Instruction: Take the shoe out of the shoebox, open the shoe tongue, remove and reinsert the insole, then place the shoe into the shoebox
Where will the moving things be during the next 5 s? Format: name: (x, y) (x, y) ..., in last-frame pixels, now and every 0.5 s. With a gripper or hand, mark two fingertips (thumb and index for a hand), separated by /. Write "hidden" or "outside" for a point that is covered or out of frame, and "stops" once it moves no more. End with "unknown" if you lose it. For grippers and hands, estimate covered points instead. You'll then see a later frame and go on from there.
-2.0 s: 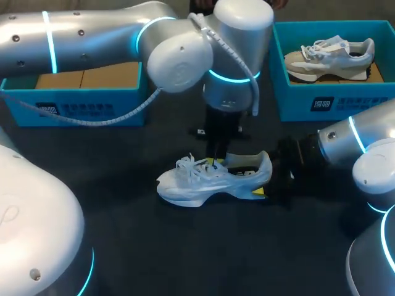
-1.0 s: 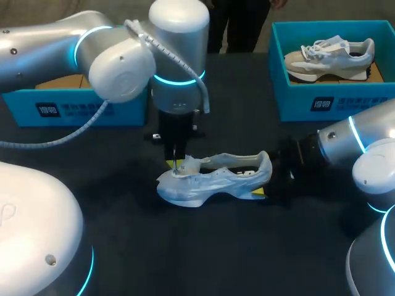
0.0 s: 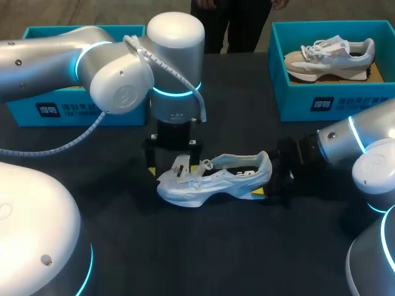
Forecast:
hand on the left: (217, 2)/(214, 8) (218, 2)/(214, 9) (219, 2)/(215, 9) outside outside outside (263, 30)/(255, 42) (278, 31)/(270, 42) outside outside outside
hand on the right: (272, 2)/(276, 9) (272, 2)/(275, 10) (272, 2)/(275, 9) (275, 4)/(278, 12) (305, 10)/(309, 18) (309, 17)/(317, 22) outside outside outside outside outside
robot's left gripper: (157, 172)/(188, 170) (162, 151)/(196, 153) (176, 121)/(206, 133) (194, 118)/(214, 140) (216, 127)/(220, 148) (220, 136)/(220, 139) (223, 145)/(223, 145) (234, 160)/(234, 161) (239, 170)/(239, 171) (240, 178)/(240, 179) (236, 177)/(235, 186)

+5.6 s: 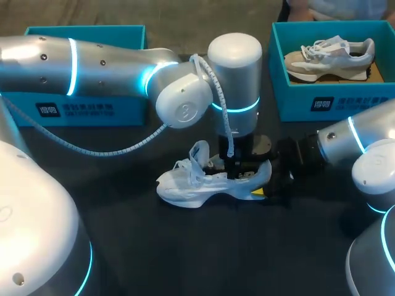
black and blue insole: (217, 178) (217, 178) (217, 177) (218, 175) (218, 172) (218, 171) stops
hand on the left: outside (300, 26)/(290, 35) outside outside outside outside outside outside outside (249, 141)/(241, 149) (248, 143)/(238, 151)
hand on the right: outside outside outside outside outside outside outside outside outside (249, 157)/(251, 171) (242, 156)/(243, 173)
robot's left gripper: (233, 178)/(233, 186) (231, 181)/(231, 182) (229, 178)/(229, 178) (227, 170)/(227, 171) (224, 166)/(224, 167) (229, 160)/(229, 161) (236, 158)/(236, 159) (238, 147)/(234, 169) (229, 149)/(225, 170) (224, 153)/(221, 169) (226, 152)/(222, 175)

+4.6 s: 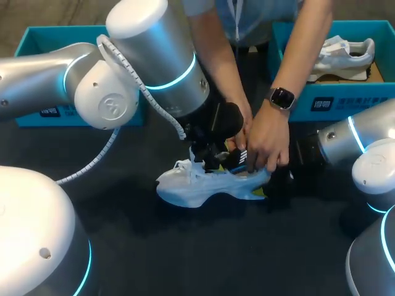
hand on the left: (249, 141)/(241, 149) (248, 144)/(237, 152) (256, 135)/(239, 151) (257, 97)/(242, 112) (255, 53)/(245, 62) (252, 26)/(245, 32) (248, 25)/(241, 32) (241, 27)/(234, 33) (225, 38)/(216, 47) (209, 50)/(198, 60) (206, 51)/(194, 62)
hand on the right: (249, 157)/(251, 171) (241, 157)/(240, 173) (264, 139)/(265, 154) outside outside outside outside outside outside (288, 14)/(292, 20) (278, 10)/(282, 17)
robot's left gripper: (224, 152)/(220, 169) (226, 153)/(222, 175) (230, 159)/(227, 177) (235, 163)/(233, 175) (245, 166)/(242, 177) (251, 167)/(249, 175) (250, 173)/(250, 173) (243, 168)/(243, 169) (236, 162)/(236, 162) (232, 158)/(232, 158) (231, 162)/(231, 162)

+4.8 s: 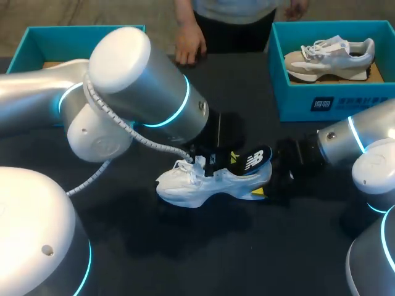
hand on the right: (286, 12)/(290, 20) (269, 10)/(273, 17) (266, 18)/(270, 26) (258, 18)/(261, 26) (250, 18)/(252, 27) stops
robot's left gripper: (232, 160)/(232, 160) (232, 161)/(232, 162) (236, 161)/(236, 162) (244, 168)/(244, 169) (252, 174)/(252, 175) (251, 172)/(251, 172) (250, 166)/(252, 173) (252, 162)/(255, 173) (255, 162)/(259, 172) (254, 161)/(258, 169) (253, 165)/(253, 166)

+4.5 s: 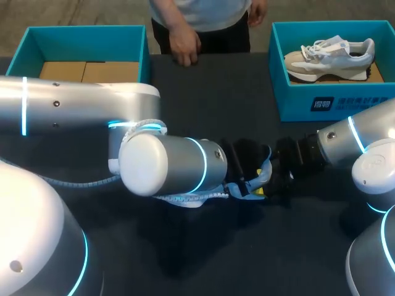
robot's left gripper: (254, 161)/(258, 169) (253, 165)/(253, 166) (254, 165)/(254, 166) (251, 164)/(251, 165) (251, 167)/(251, 168) (259, 164)/(259, 165) (253, 148)/(257, 165) (246, 155)/(252, 169) (245, 151)/(256, 177) (242, 146)/(256, 179) (240, 146)/(254, 179)

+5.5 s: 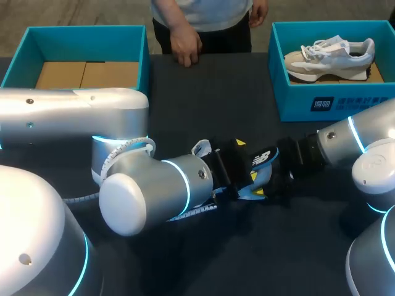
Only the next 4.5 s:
black and blue insole: (228, 170) (228, 170) (228, 170) (230, 168) (237, 160) (245, 149) (251, 136) (255, 116) (261, 89) (267, 74)
hand on the left: (201, 50)/(196, 63) (201, 50)/(196, 63) (201, 50)/(196, 63) (201, 50)/(196, 63) (201, 47)/(195, 60) (201, 31)/(192, 47) (201, 21)/(191, 39) outside outside outside
hand on the right: (251, 19)/(252, 27) (251, 20)/(252, 28) (251, 20)/(252, 28) (251, 19)/(252, 27) (255, 17)/(256, 25) (263, 15)/(265, 23) (267, 10)/(271, 18) (267, 4)/(271, 12) outside outside
robot's left gripper: (242, 146)/(253, 171) (243, 150)/(252, 171) (246, 154)/(251, 167) (251, 161)/(252, 162) (260, 148)/(261, 149) (268, 131)/(269, 132) (270, 119)/(271, 121) (278, 99)/(279, 101) (285, 67)/(286, 68) (292, 43)/(292, 44)

